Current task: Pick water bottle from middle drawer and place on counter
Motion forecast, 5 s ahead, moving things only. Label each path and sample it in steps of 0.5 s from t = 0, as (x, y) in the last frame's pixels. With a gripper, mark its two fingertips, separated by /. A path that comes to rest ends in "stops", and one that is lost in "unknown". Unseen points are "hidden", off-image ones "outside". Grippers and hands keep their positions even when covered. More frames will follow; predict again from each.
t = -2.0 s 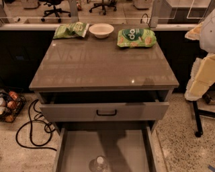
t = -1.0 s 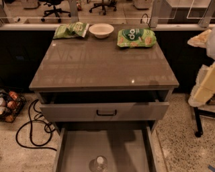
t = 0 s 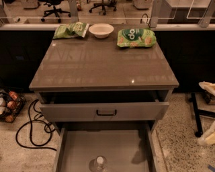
robot gripper: (199, 84)/(199, 142) (194, 96)/(194, 154) (193, 99)/(193, 158) (191, 101)/(194, 157) (187, 109)/(191, 160) (182, 122)/(186, 166) (176, 134)/(181, 171) (172, 138)/(176, 171) (163, 140)/(167, 171) (150, 144)/(153, 171) (137, 146)/(140, 171)

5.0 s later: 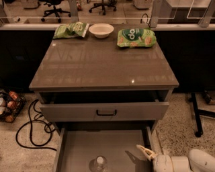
robot gripper: (137, 146)/(140, 171) (124, 148)/(126, 171) (118, 148)/(121, 171) (115, 148)/(117, 171) (112, 147)/(113, 171) (108, 146)/(110, 171) (105, 146)/(106, 171) (101, 153)/(101, 171) (98, 158)/(97, 171) stops

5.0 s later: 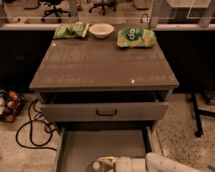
clear plastic water bottle: (99, 168) (99, 164) (103, 157) (106, 150) (108, 143) (111, 136) (116, 133) (116, 130) (116, 123) (120, 113) (131, 99)
robot gripper: (97, 159)/(97, 171) (97, 155)/(96, 171) (100, 147)/(99, 164) (103, 139)/(102, 156) (105, 132)/(102, 149) (109, 126)/(103, 142) (114, 122)/(107, 138) (114, 119)/(107, 135) (117, 111)/(106, 125) (123, 102)/(110, 113) (137, 88)/(121, 97)

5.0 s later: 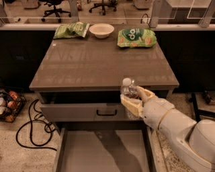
clear plastic water bottle: (131, 99) (137, 87) (134, 84) (127, 74) (117, 56) (110, 40) (105, 34) (104, 34) (105, 33) (98, 33) (75, 34)
robot gripper: (137, 88)/(121, 97) (144, 75)/(127, 84) (142, 73)/(125, 81) (136, 62)/(117, 70) (126, 44)/(104, 52) (119, 28)/(97, 35) (113, 21)/(91, 27) (112, 21)/(91, 28) (112, 21)/(94, 29) (103, 21)/(87, 30) (78, 21)/(63, 30)

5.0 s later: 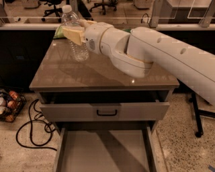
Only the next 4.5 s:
clear plastic water bottle: (75, 34) (95, 36) (105, 37) (111, 38) (116, 38) (121, 39) (125, 41) stops
robot gripper: (78, 21)/(63, 30) (98, 25)/(84, 32) (109, 27)/(96, 33) (115, 28)/(102, 33) (121, 29)/(109, 34) (127, 30)/(114, 35) (130, 32)/(118, 36) (131, 33)/(117, 37) (133, 33)/(117, 38) (133, 34)/(117, 38)

